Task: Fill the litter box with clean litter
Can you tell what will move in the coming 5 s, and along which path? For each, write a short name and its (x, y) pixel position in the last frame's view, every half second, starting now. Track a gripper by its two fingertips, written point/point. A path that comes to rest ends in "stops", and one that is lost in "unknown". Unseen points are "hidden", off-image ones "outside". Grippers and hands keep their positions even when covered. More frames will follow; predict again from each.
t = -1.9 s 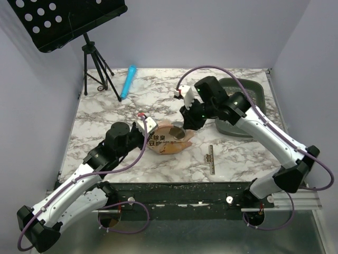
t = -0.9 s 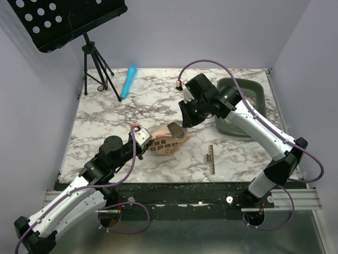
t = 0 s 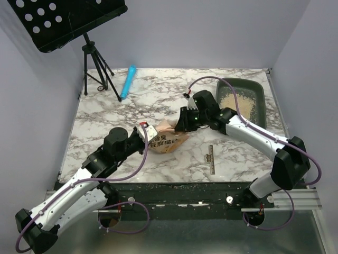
peach cat litter bag: (166, 137) (155, 138) (157, 137) (159, 137) (160, 137) (160, 137) (157, 137) (154, 138) (153, 138) stops
metal scoop: (170, 132) (161, 134) (164, 131) (169, 132) (176, 132) (183, 135) (183, 136) (180, 138) stops
robot's left gripper: (155, 135)/(155, 135) (149, 137)/(149, 137) (157, 139)/(157, 139) (160, 140)/(160, 140) (163, 142)/(163, 142) (163, 141)/(163, 141) (158, 138)/(158, 138) (155, 138)/(155, 138) stops
robot's right gripper: (175, 131)/(177, 130) (160, 133)/(162, 134) (173, 128)/(174, 129) (183, 130)/(184, 131) (193, 131)/(194, 132) (201, 137)/(202, 138) (203, 139)/(203, 141) (197, 141)/(197, 143) stops

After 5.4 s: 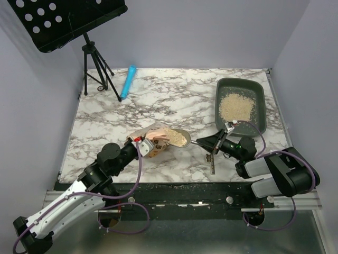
metal scoop: (178, 138) (179, 139) (182, 130) (190, 116) (200, 102) (220, 99) (236, 107) (234, 112) (227, 111) (207, 109) (197, 107)
dark green litter box: (240, 107) (240, 107) (240, 107) (240, 107) (240, 107) (240, 107) (240, 107) (240, 107) (240, 107) (216, 106) (204, 106)
robot's left gripper: (149, 136)/(149, 136) (145, 135)/(145, 135) (142, 134)/(142, 134) stops
robot's right gripper: (197, 140)/(197, 141) (198, 140)/(198, 141) (202, 133)/(201, 134) (207, 122)/(206, 123) (216, 112)/(216, 113) (233, 108)/(233, 111) (242, 118)/(242, 120) (240, 116)/(242, 119) (233, 115)/(235, 117) (215, 112)/(217, 114) (208, 103)/(210, 104)

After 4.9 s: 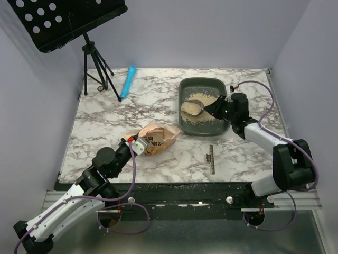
metal scoop: (194, 108) (206, 102) (209, 100) (197, 110) (184, 127) (178, 125) (171, 128) (165, 131) (158, 134) stops
robot's right gripper: (206, 108)/(208, 109) (215, 102)/(218, 102) (217, 96)/(220, 95) (209, 109)/(212, 107) (194, 124)/(196, 122) (192, 120)/(194, 118) (180, 127)/(182, 125) (173, 123)/(176, 122) (165, 132)/(167, 132) (166, 135)/(168, 136) (168, 135)/(169, 136)

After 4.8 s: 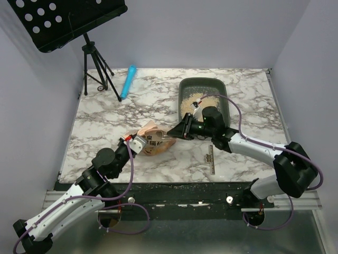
metal scoop: (155, 136) (156, 135) (166, 135) (174, 131) (183, 126) (199, 115) (213, 105) (219, 100) (203, 102) (184, 116) (170, 134)
robot's right gripper: (168, 134)/(169, 135) (171, 135)/(172, 136) (182, 134)/(183, 135) (192, 133)/(192, 134) (201, 128)/(202, 130) (214, 118)/(214, 121) (224, 109)/(226, 111) (227, 99)/(231, 100) (209, 95)/(213, 94) (192, 117)/(194, 115) (177, 129)/(178, 126)

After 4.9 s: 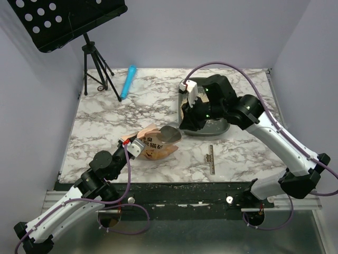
peach cat litter bag: (155, 143) (155, 143) (153, 144) (152, 144) (152, 146) (153, 147) (156, 150) (158, 150) (161, 151) stops
metal scoop: (172, 133) (164, 137) (155, 141) (151, 144) (152, 143) (157, 142) (166, 142) (168, 143) (173, 143) (177, 143) (179, 143)
robot's left gripper: (140, 132)/(140, 132) (140, 132)/(140, 132) (140, 133)/(140, 133) (140, 133)/(140, 133) (140, 133)/(140, 133) (141, 133)/(141, 133) (146, 136)/(146, 136) (150, 136)/(150, 136) (161, 144)/(161, 144) (164, 147)/(164, 147) (165, 146)/(165, 146)
robot's right gripper: (180, 127)/(182, 124) (167, 133)/(169, 131) (161, 139)/(163, 139) (160, 143)/(162, 144) (164, 142)/(166, 143) (174, 142)/(175, 143) (184, 143)/(184, 144) (185, 143)/(185, 145) (189, 143)/(189, 145) (195, 143)/(196, 145) (196, 141)/(197, 142)

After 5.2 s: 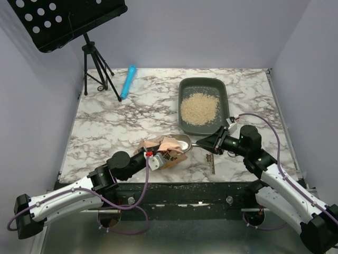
peach cat litter bag: (163, 152) (161, 154) (162, 155) (164, 154) (164, 154) (162, 155) (154, 155) (151, 153) (153, 153) (154, 151) (155, 150)
metal scoop: (180, 143) (181, 152) (183, 151) (184, 147) (186, 148) (186, 150) (177, 150) (173, 149) (179, 148) (185, 143) (190, 122)
robot's left gripper: (164, 146)/(164, 146) (162, 147)/(162, 147) (163, 147)/(163, 147) (164, 146)/(164, 146) (164, 146)/(164, 146) (162, 147)/(162, 147) (149, 147)/(149, 147) (145, 145)/(145, 145) (150, 144)/(150, 144) (143, 138)/(143, 138) (142, 138)/(142, 138)
robot's right gripper: (197, 142)/(198, 143) (200, 152)/(200, 154) (202, 151)/(203, 153) (203, 147)/(203, 148) (205, 147)/(206, 149) (206, 151)/(206, 153) (198, 150)/(198, 152) (190, 148)/(191, 150) (198, 150)/(198, 152) (205, 149)/(205, 151) (210, 128)/(209, 130)

